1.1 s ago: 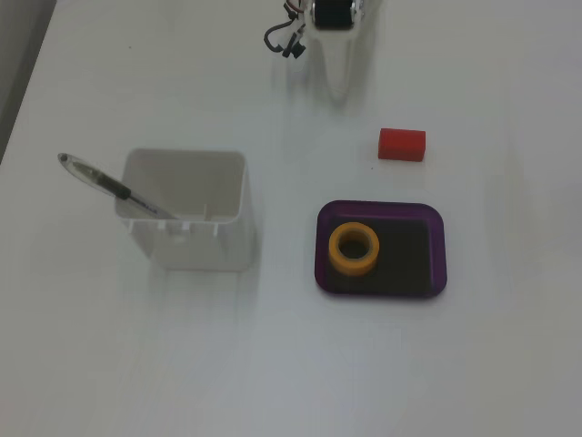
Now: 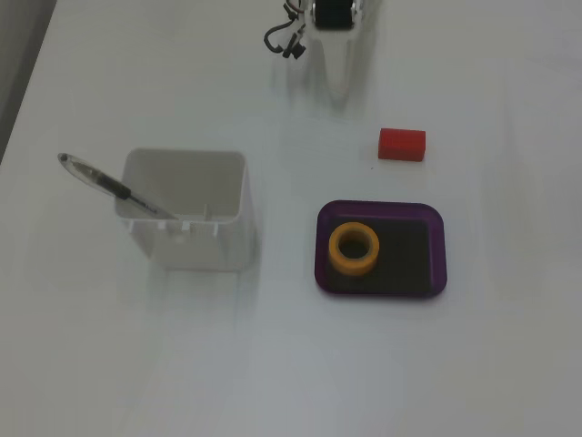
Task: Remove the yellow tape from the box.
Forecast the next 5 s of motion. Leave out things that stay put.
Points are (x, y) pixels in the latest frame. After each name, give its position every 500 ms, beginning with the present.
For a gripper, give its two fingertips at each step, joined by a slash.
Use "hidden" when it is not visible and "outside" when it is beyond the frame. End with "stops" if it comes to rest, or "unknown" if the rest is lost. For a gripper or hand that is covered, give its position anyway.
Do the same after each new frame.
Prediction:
yellow tape roll: (354, 249) (354, 249) (354, 249) (354, 249) (354, 249) (350, 244) (350, 221) (350, 162) (346, 136) (341, 141) (340, 143)
gripper: (337, 84)/(337, 85) (336, 48)/(336, 48) (344, 87)/(345, 90) (363, 155)/(373, 174) (365, 208)/(375, 229) (347, 225)/(348, 227) (351, 215)/(351, 215) (351, 159)/(351, 159) (344, 126)/(344, 127) (342, 130)/(342, 130) (328, 107)/(330, 122)

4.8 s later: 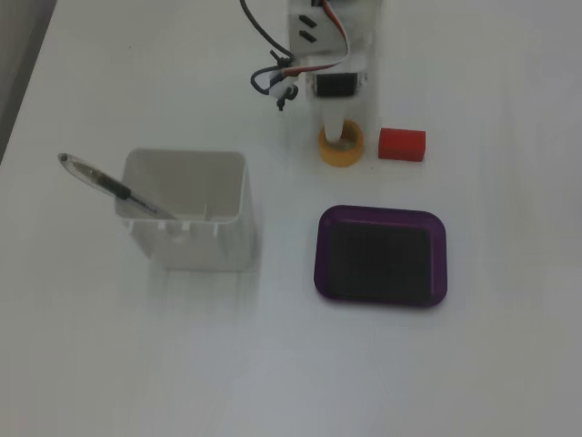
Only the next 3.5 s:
gripper: (333, 120)/(335, 134) (328, 67)/(330, 76) (327, 80)/(329, 86) (327, 93)/(328, 99) (328, 91)/(328, 91) stops

